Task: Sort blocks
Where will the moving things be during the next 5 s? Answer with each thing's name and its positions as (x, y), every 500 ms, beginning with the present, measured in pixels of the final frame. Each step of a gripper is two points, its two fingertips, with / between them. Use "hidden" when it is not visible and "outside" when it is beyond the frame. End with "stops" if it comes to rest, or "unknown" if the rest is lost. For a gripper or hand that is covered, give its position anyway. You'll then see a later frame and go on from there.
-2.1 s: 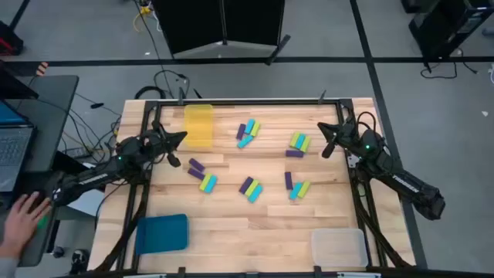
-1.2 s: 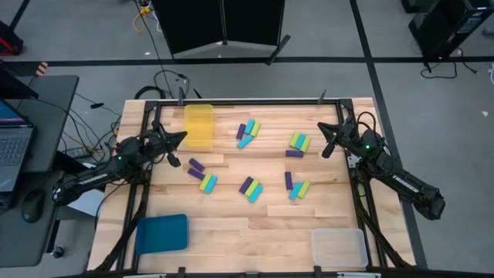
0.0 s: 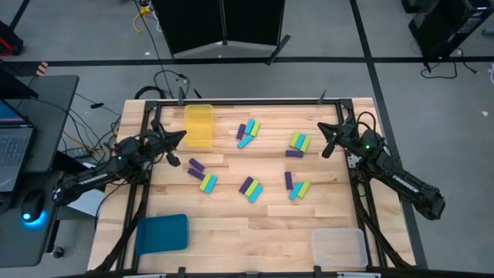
robot's left gripper: (187, 132)/(187, 133) (187, 140)/(187, 140) (195, 149)/(195, 149) (199, 162)/(199, 163) (198, 173)/(197, 176) (197, 170)/(195, 178) (196, 171)/(195, 179) (195, 174)/(194, 179) (193, 170)/(193, 175) (179, 200)/(177, 205) (173, 224)/(169, 228)

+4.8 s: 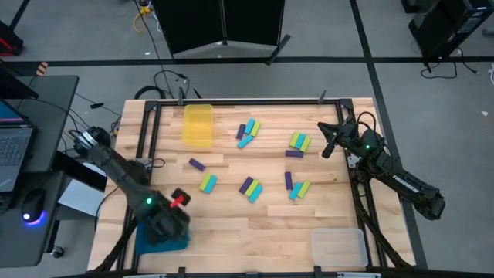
robot's left gripper: (176, 218)/(172, 223) (176, 225)/(171, 227) (183, 228)/(178, 229) (183, 226)/(176, 228) (183, 220)/(176, 224) (179, 218)/(178, 219) (189, 212)/(189, 212) (219, 205)/(219, 205) (233, 179)/(233, 179) (236, 171)/(236, 171) (238, 162)/(238, 162)

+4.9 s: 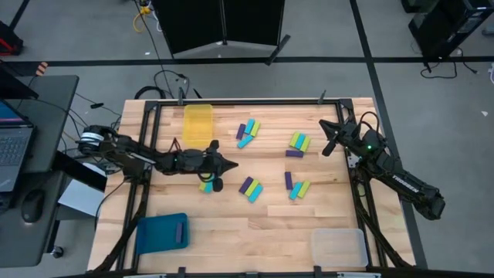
robot's left gripper: (238, 164)/(238, 164) (239, 160)/(239, 160) (239, 159)/(239, 160) (239, 159)/(240, 159) (240, 159)/(240, 160) (239, 159)/(240, 160) (239, 152)/(239, 152) (237, 146)/(237, 147) (238, 149)/(238, 149) stops
robot's right gripper: (319, 122)/(320, 120) (320, 120)/(320, 119) (308, 132)/(309, 131) (304, 134)/(304, 133) (293, 141)/(293, 140) (277, 147)/(277, 146) (273, 147)/(274, 145) (276, 145)/(277, 140) (273, 150)/(274, 144) (260, 148)/(261, 142) (258, 154)/(259, 147)

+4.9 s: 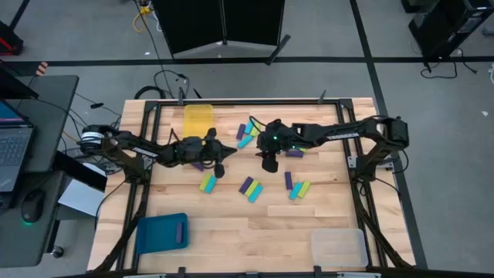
light blue block: (245, 141) (245, 141) (245, 141) (245, 141) (245, 141) (245, 141) (245, 141) (233, 135) (217, 128) (207, 122) (204, 120)
robot's left gripper: (237, 150)/(237, 150) (235, 144)/(235, 145) (234, 149)/(234, 149) (237, 148)/(238, 152) (240, 142)/(244, 150) (241, 140)/(246, 148) (240, 143)/(243, 148) (239, 141)/(241, 146) (227, 133)/(229, 138) (195, 119)/(199, 123) (197, 120)/(200, 124)
robot's right gripper: (256, 155)/(257, 148) (260, 147)/(261, 143) (255, 145)/(255, 143) (258, 147)/(260, 139) (269, 139)/(271, 131) (267, 138)/(268, 130) (266, 138)/(268, 130) (275, 132)/(278, 124) (285, 128)/(288, 120) (278, 133)/(280, 125) (275, 135)/(278, 128)

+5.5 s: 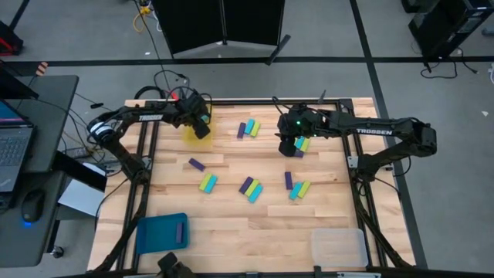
robot's left gripper: (197, 117)/(201, 122) (207, 111)/(211, 117) (221, 126)/(223, 132) (224, 145)/(225, 152) (225, 149)/(226, 156) (225, 150)/(225, 156) (225, 150)/(225, 157) (225, 151)/(225, 157) stops
robot's right gripper: (275, 135)/(278, 127) (277, 134)/(280, 126) (283, 152)/(285, 147) (281, 186)/(282, 177) (261, 198)/(259, 188) (258, 198)/(256, 189) (261, 203)/(260, 193) (259, 202)/(257, 192) (263, 204)/(261, 195) (265, 200)/(264, 195) (277, 216)/(276, 210)

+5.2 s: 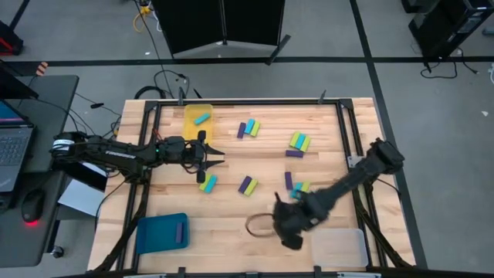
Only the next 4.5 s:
robot's right gripper: (291, 227)/(293, 221) (321, 245)/(327, 243) (317, 243)/(323, 242) (320, 239)/(326, 238) (317, 238)/(324, 237) (319, 240)/(329, 237) (321, 208)/(321, 207) (299, 169)/(299, 169) (288, 158)/(289, 156) (285, 156)/(287, 153)

